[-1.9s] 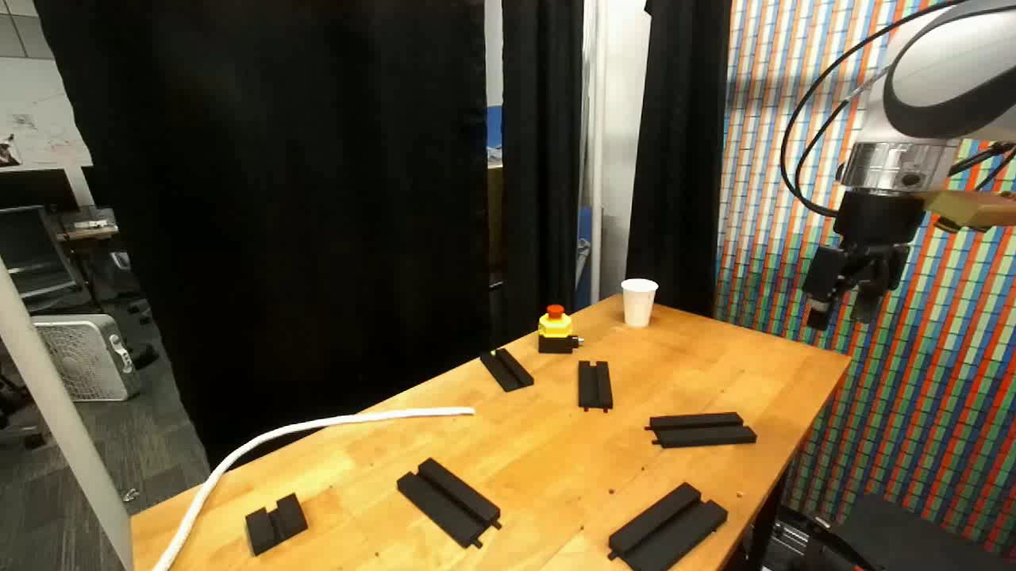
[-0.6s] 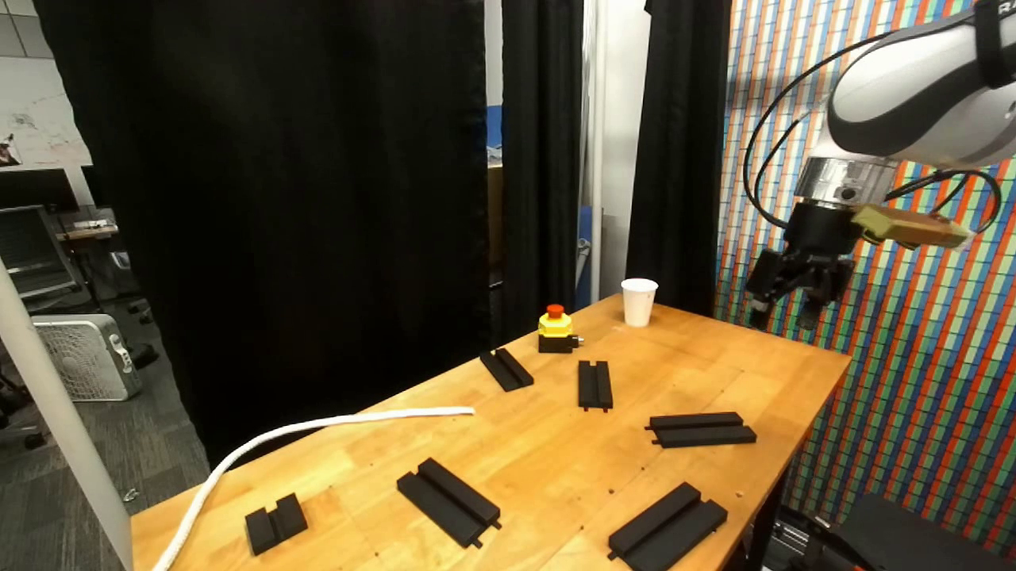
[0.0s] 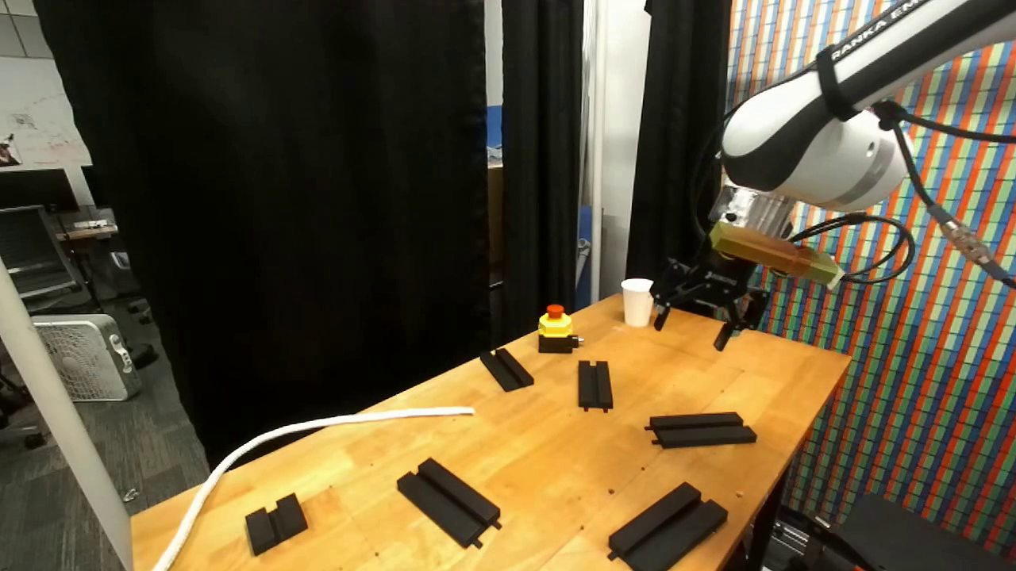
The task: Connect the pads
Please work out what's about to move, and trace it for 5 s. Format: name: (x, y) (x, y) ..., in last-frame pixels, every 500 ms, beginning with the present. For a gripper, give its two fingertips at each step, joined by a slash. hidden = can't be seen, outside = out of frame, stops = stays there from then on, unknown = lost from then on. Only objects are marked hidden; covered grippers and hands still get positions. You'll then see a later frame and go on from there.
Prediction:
gripper: (717, 347)/(661, 330) (671, 379)/(617, 353) (644, 401)/(603, 368) (644, 410)/(619, 376) (683, 430)/(654, 398) (713, 432)/(678, 401) (711, 449)/(678, 416) (712, 436)/(682, 402) (708, 428)/(679, 394) (694, 429)/(669, 393) (685, 428)/(661, 392)

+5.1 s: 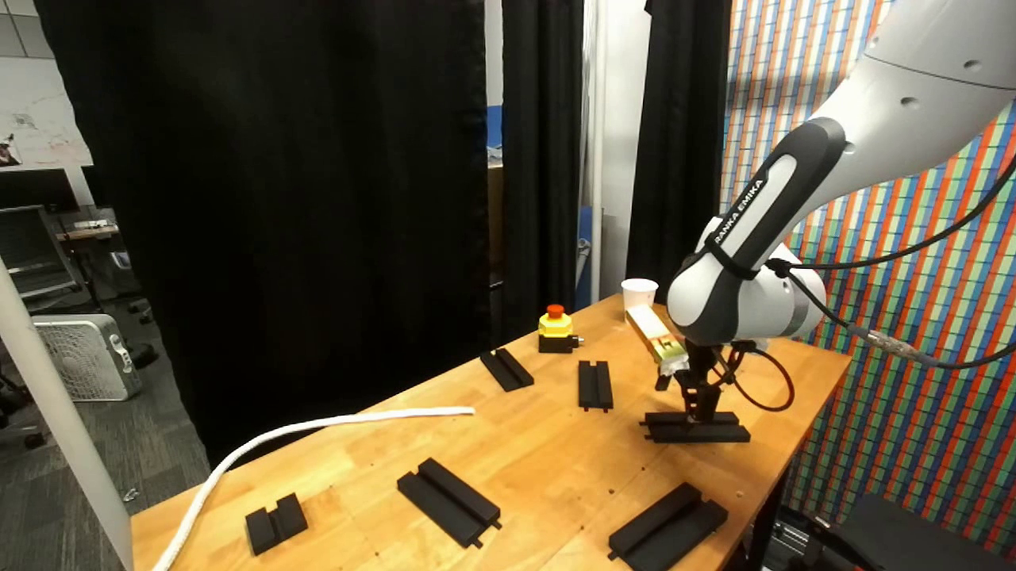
black grooved pad: (695, 427) (695, 427) (695, 427) (695, 427) (695, 427) (695, 426) (691, 422) (680, 412) (661, 393) (642, 377) (624, 395)
gripper: (685, 427)/(661, 391) (687, 418)/(660, 386) (685, 424)/(659, 393) (687, 439)/(660, 408) (689, 445)/(662, 414) (696, 445)/(668, 416) (688, 436)/(668, 415) (685, 429)/(661, 408) (685, 403)/(652, 388) (659, 386)/(623, 375) (631, 403)/(593, 396)

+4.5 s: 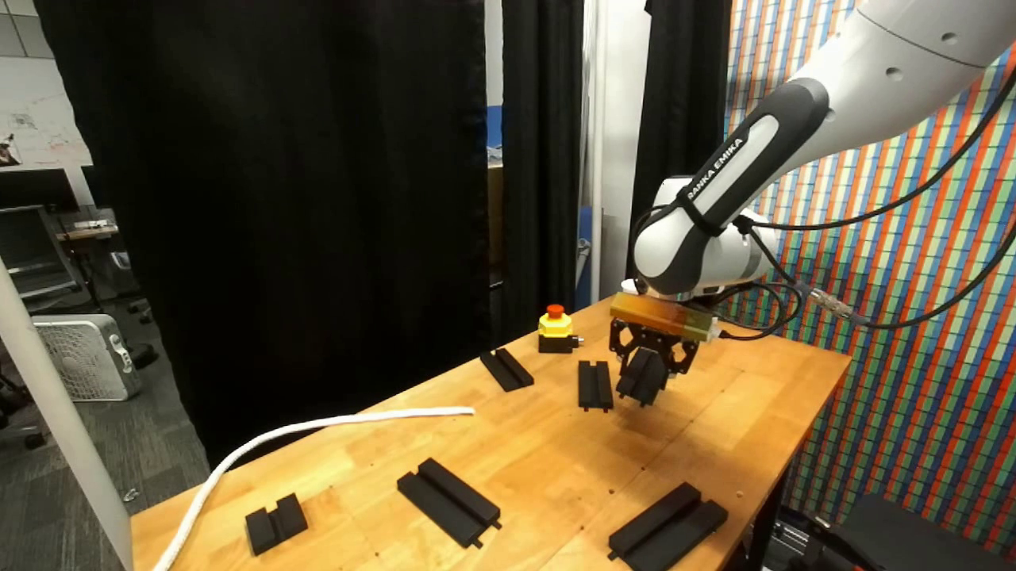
black grooved pad: (643, 376) (625, 394) (607, 412) (587, 427) (573, 438) (569, 445) (572, 451) (590, 448) (605, 439) (614, 426) (617, 422)
gripper: (662, 386)/(626, 375) (632, 401)/(594, 394) (625, 424)/(586, 420) (610, 435)/(570, 431) (591, 448)/(550, 443) (588, 452)/(546, 448) (594, 455)/(552, 454) (614, 455)/(572, 456) (631, 438)/(591, 441) (640, 428)/(600, 430) (638, 424)/(600, 425)

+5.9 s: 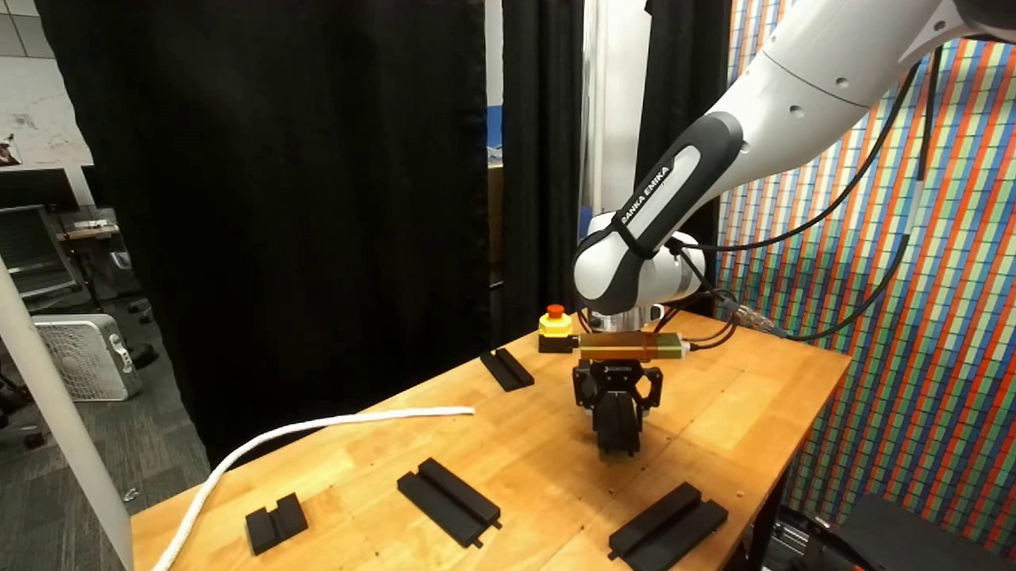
black grooved pad: (616, 424) (615, 426) (613, 427) (610, 428) (607, 430) (603, 433) (603, 434) (605, 432) (607, 430) (604, 429) (596, 431)
gripper: (638, 429)/(599, 428) (636, 432)/(597, 432) (635, 434)/(595, 435) (631, 431)/(592, 431) (626, 435)/(586, 435) (622, 438)/(582, 438) (622, 442)/(582, 442) (623, 439)/(583, 439) (629, 435)/(590, 434) (625, 434)/(586, 434) (616, 438)/(578, 436)

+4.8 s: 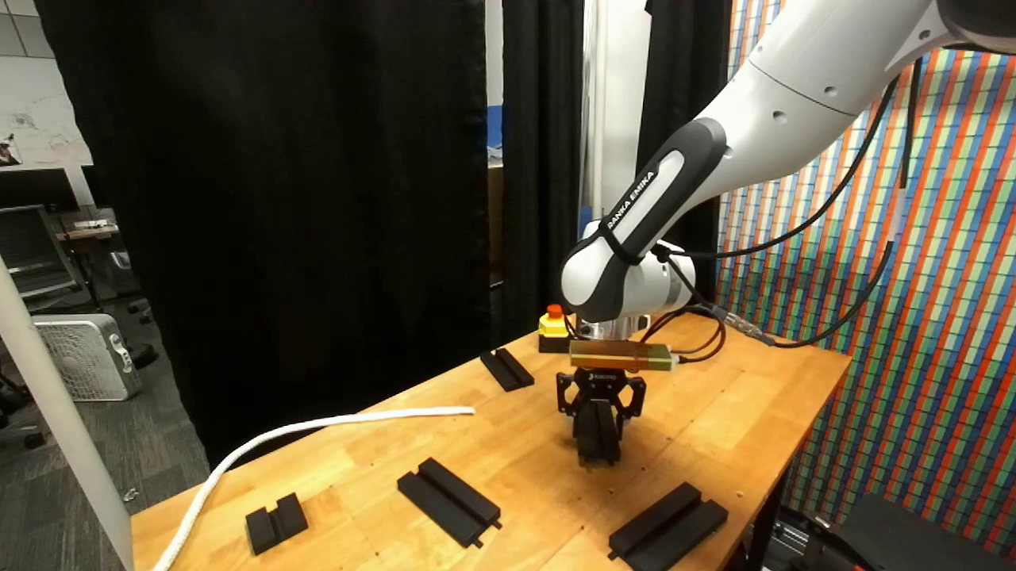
gripper: (617, 437)/(579, 436) (616, 438)/(578, 436) (618, 434)/(581, 432) (618, 430)/(580, 428) (620, 431)/(583, 430) (632, 424)/(582, 424) (633, 408)/(584, 407) (615, 380)/(564, 377) (589, 394)/(538, 380) (585, 425)/(542, 403) (605, 450)/(556, 422)

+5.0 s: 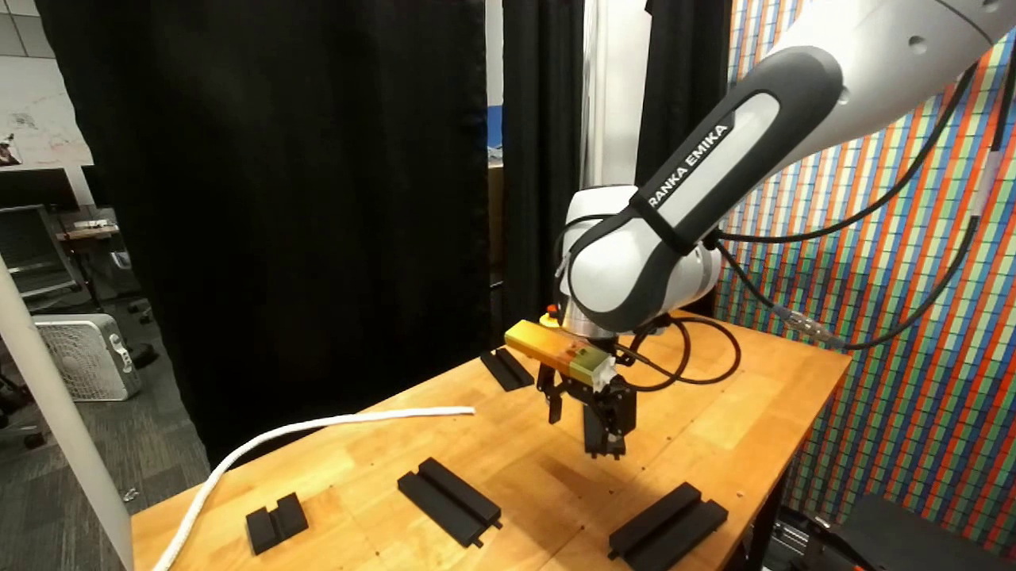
black grooved pad: (668, 528) (668, 528) (668, 528) (668, 528) (668, 528) (668, 528) (664, 526) (655, 522) (648, 517) (641, 512) (633, 506)
gripper: (605, 450)/(556, 422) (650, 478)/(592, 446) (650, 482)/(593, 447) (666, 512)/(605, 477) (691, 535)/(626, 503) (692, 554)/(629, 521) (687, 552)/(626, 518) (670, 549)/(614, 511) (652, 546)/(599, 503) (648, 542)/(597, 498) (645, 525)/(598, 482)

